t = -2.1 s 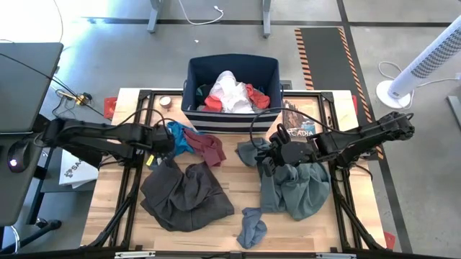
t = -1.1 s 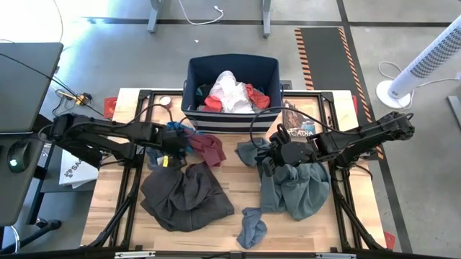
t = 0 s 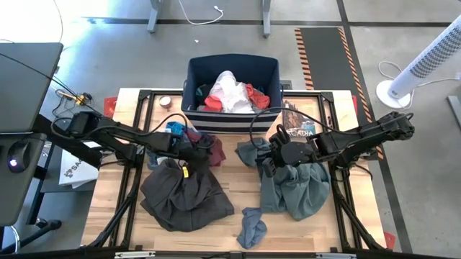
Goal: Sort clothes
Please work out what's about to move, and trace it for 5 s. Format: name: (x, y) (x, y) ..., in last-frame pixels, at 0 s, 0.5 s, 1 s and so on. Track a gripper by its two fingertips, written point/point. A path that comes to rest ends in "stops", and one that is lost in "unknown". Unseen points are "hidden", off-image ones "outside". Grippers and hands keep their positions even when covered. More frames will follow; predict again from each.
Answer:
maroon cloth: (207, 147) (206, 147) (224, 154) (230, 158) (230, 163) (234, 154) (232, 156) (237, 156) (252, 155) (265, 149) (270, 128)
robot's left gripper: (212, 154)/(207, 161) (211, 159)/(211, 160) (227, 153)/(227, 153) (231, 149)/(231, 150) (232, 147)/(232, 148) (234, 143)/(234, 143) (234, 140)/(234, 140) (234, 140)/(234, 140) (232, 140)/(231, 147) (227, 142)/(226, 151) (233, 150)/(232, 158)
robot's right gripper: (255, 160)/(258, 158) (255, 161)/(258, 158) (253, 166)/(255, 162) (253, 173)/(253, 167) (253, 171)/(253, 164) (252, 164)/(252, 157) (246, 164)/(247, 157) (245, 158)/(245, 158) (252, 146)/(252, 146) (269, 130)/(269, 130) (282, 108)/(282, 108)

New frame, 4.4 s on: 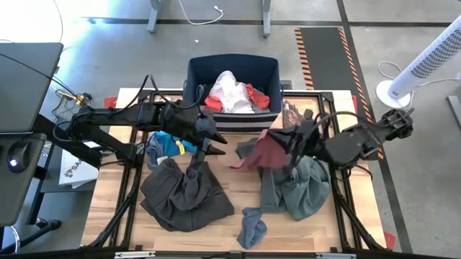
maroon cloth: (264, 153) (269, 132) (275, 111) (275, 99) (271, 99) (271, 99) (271, 98) (271, 98) (266, 110) (262, 127) (257, 143)
robot's left gripper: (226, 142)/(225, 152) (232, 148)/(231, 156) (234, 141)/(235, 151) (242, 137)/(244, 147) (258, 135)/(259, 144) (256, 132)/(257, 138) (257, 124)/(258, 128) (256, 109)/(256, 112) (250, 126)/(251, 126) (193, 96)/(193, 96) (187, 104)/(187, 104)
robot's right gripper: (267, 132)/(267, 132) (279, 114)/(279, 114) (290, 82)/(290, 82) (286, 69)/(286, 69) (282, 68)/(282, 68) (282, 68)/(282, 68) (282, 68)/(282, 68) (281, 70)/(281, 70) (296, 68)/(296, 68) (296, 72)/(296, 72) (283, 115)/(283, 115)

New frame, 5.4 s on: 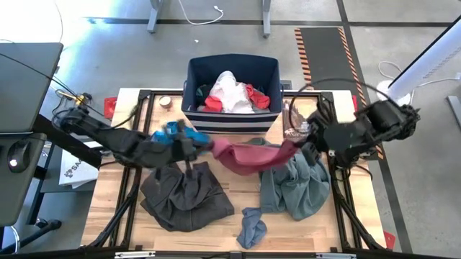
maroon cloth: (254, 157) (265, 172) (276, 186) (277, 187) (277, 188) (275, 187) (274, 186) (273, 186) stops
robot's left gripper: (212, 144)/(212, 144) (235, 169)/(235, 169) (251, 178)/(251, 178) (253, 172)/(253, 172) (253, 171)/(253, 171) (253, 169)/(253, 169) (253, 169)/(253, 169) (252, 170)/(252, 170) (252, 171)/(252, 171) (249, 173)/(250, 174) (242, 175)/(243, 177)
robot's right gripper: (294, 146)/(294, 146) (307, 180)/(307, 180) (302, 184)/(304, 184) (300, 192)/(301, 187) (313, 210)/(310, 204) (315, 209)/(310, 201) (308, 208)/(302, 194) (301, 206)/(299, 195) (303, 204)/(303, 204) (307, 208)/(307, 208) (304, 205)/(304, 204)

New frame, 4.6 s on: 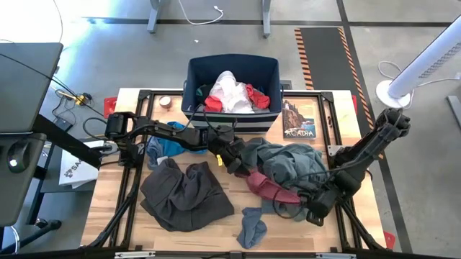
maroon cloth: (272, 188) (270, 188) (268, 189) (269, 188) (269, 188) (269, 186) (265, 172) (256, 147) (253, 136) (252, 129) (251, 127)
robot's left gripper: (249, 173)/(250, 175) (244, 177)/(244, 180) (242, 186)/(238, 194) (243, 195)/(238, 202) (240, 199)/(234, 203) (243, 195)/(243, 195) (246, 160)/(246, 160) (227, 124)/(227, 124) (207, 102)/(207, 102) (196, 96)/(196, 96) (204, 97)/(204, 97)
robot's right gripper: (307, 207)/(307, 207) (304, 204)/(304, 204) (299, 192)/(299, 192) (299, 184)/(299, 184) (299, 187)/(299, 187) (299, 186)/(299, 186) (293, 172)/(293, 172) (292, 153)/(292, 153) (300, 135)/(300, 135) (306, 134)/(306, 134) (300, 138)/(300, 138)

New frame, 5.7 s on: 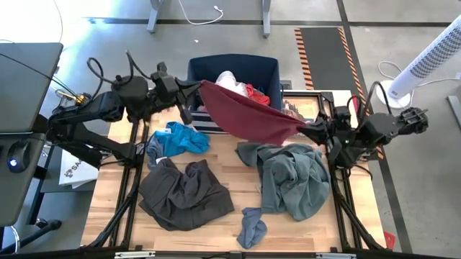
maroon cloth: (248, 116) (241, 99) (235, 85) (234, 83) (241, 75) (247, 73) (236, 86) (226, 97) stops
robot's left gripper: (202, 82)/(202, 82) (192, 68)/(192, 68) (188, 58)/(188, 58) (210, 62)/(210, 62) (226, 76)/(227, 79) (195, 58)/(201, 64) (188, 64)/(193, 70) (187, 69)/(192, 76) (187, 73)/(192, 81) (186, 76)/(191, 84) (188, 80)/(192, 89)
robot's right gripper: (296, 128)/(296, 128) (292, 106)/(292, 106) (277, 78)/(277, 78) (249, 68)/(249, 68) (246, 54)/(246, 54) (249, 47)/(249, 47) (228, 66)/(228, 66) (218, 84)/(218, 84) (233, 98)/(233, 98) (234, 100)/(236, 100) (225, 78)/(230, 79)

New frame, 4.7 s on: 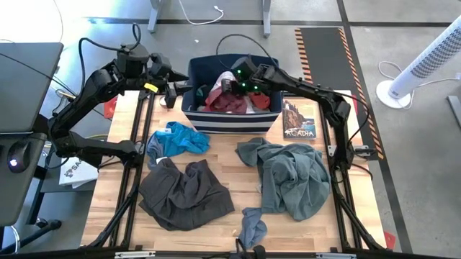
robot's left gripper: (188, 78)/(192, 87) (188, 81)/(191, 90) (187, 82)/(190, 90) (184, 84)/(189, 91) (178, 94)/(182, 100) (176, 106)/(180, 110) (195, 140)/(198, 145) (193, 155)/(196, 162) (193, 160)/(194, 169) (197, 162)/(197, 171) (198, 155)/(200, 164)
robot's right gripper: (229, 92)/(231, 92) (226, 70)/(231, 70) (224, 64)/(229, 64) (221, 73)/(224, 72) (248, 89)/(250, 85) (274, 111)/(276, 105) (264, 163)/(265, 158) (250, 191)/(252, 189) (247, 206)/(251, 207) (253, 217)/(257, 219) (250, 225)/(255, 226)

